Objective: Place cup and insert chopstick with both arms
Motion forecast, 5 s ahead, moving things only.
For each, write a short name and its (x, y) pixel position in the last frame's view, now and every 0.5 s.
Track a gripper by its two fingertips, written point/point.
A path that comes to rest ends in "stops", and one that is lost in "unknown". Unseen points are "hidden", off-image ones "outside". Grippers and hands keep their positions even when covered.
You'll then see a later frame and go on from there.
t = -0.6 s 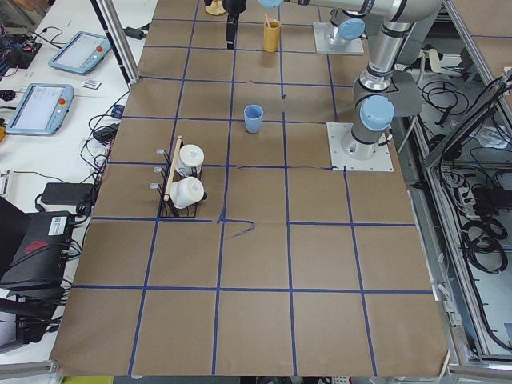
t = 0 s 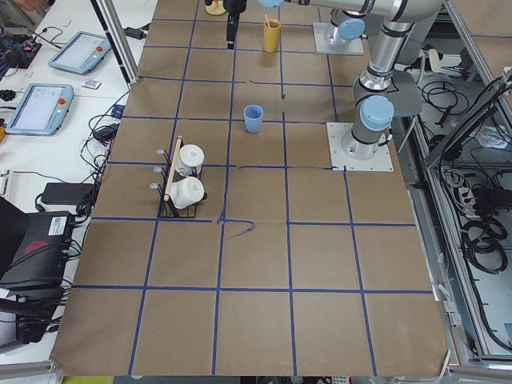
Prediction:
light blue cup: (253, 118) (253, 118) (253, 118) (253, 118) (253, 118) (253, 118) (238, 104) (233, 88) (230, 72) stops
right gripper: (230, 49)/(230, 45) (233, 56)/(233, 52) (235, 64)/(235, 60) (240, 79)/(240, 75) (245, 96)/(245, 92) (250, 113)/(250, 109) (237, 97)/(237, 94) (233, 81)/(233, 78) (230, 66)/(230, 63) (226, 58)/(226, 55) (222, 51)/(222, 48)
left gripper: outside outside outside outside outside outside (274, 15)/(274, 12) (271, 16)/(271, 13) (268, 17)/(268, 14) (266, 13)/(266, 11) (265, 8)/(265, 6)

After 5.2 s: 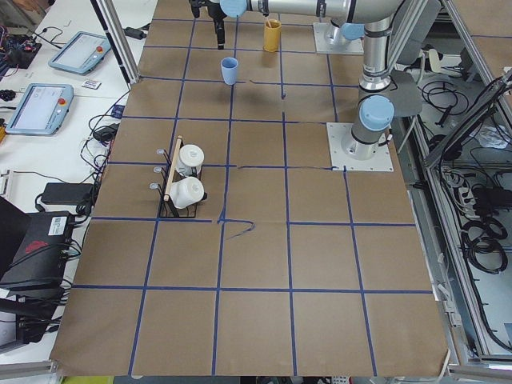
pink chopstick: (268, 22) hidden hidden hidden hidden (223, 37) (225, 48) (225, 57) (222, 60) stops
right gripper: (221, 49)/(221, 46) (234, 60)/(234, 56) stops
left gripper: (265, 6)/(265, 5) outside outside outside outside (219, 17)/(219, 16) (219, 29)/(219, 27) (220, 36)/(220, 34) (221, 34)/(221, 31) outside outside

